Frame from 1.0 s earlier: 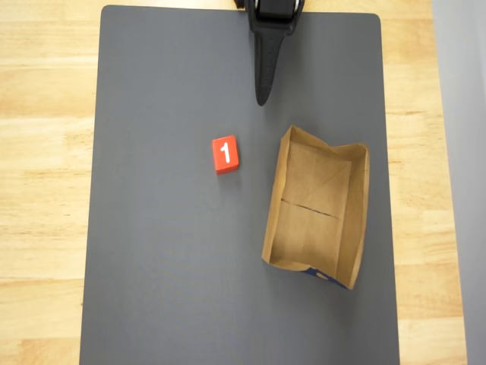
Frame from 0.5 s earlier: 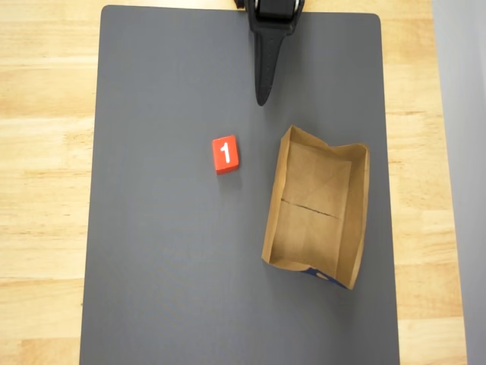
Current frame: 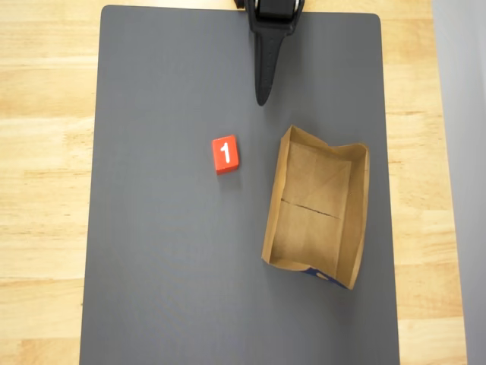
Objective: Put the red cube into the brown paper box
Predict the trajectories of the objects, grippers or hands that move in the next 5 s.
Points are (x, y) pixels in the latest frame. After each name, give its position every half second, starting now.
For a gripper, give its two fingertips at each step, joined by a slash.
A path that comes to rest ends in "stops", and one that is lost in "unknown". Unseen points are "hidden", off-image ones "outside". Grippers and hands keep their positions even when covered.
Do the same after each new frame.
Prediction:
black robot gripper: (261, 105)/(261, 100) (261, 105)/(261, 100) (261, 105)/(261, 100) (261, 105)/(261, 100) (261, 105)/(261, 100) (264, 106)/(264, 101) (251, 117)/(251, 112) (240, 138)/(239, 117) (228, 158)/(227, 122) (221, 175)/(219, 127) (232, 177)/(223, 130)

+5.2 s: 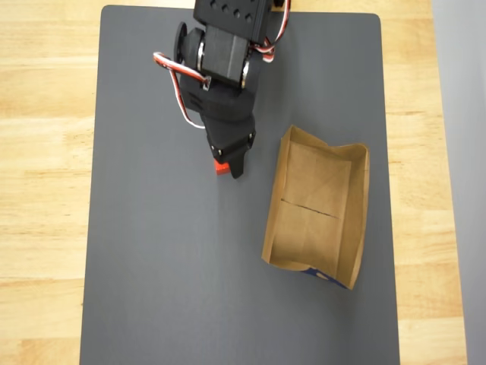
red cube: (226, 154) (225, 147) (224, 153) (246, 172) (304, 192) (323, 230) (325, 260) stops
black robot gripper: (236, 177)/(224, 131) (230, 166)/(223, 136) (230, 174)/(224, 144) (253, 195)/(247, 162) (314, 214)/(302, 181) (341, 222)/(323, 183) (331, 206)/(313, 171) (277, 144)/(273, 133) (251, 100)/(251, 95) (263, 107)/(263, 102) (265, 107)/(265, 102)

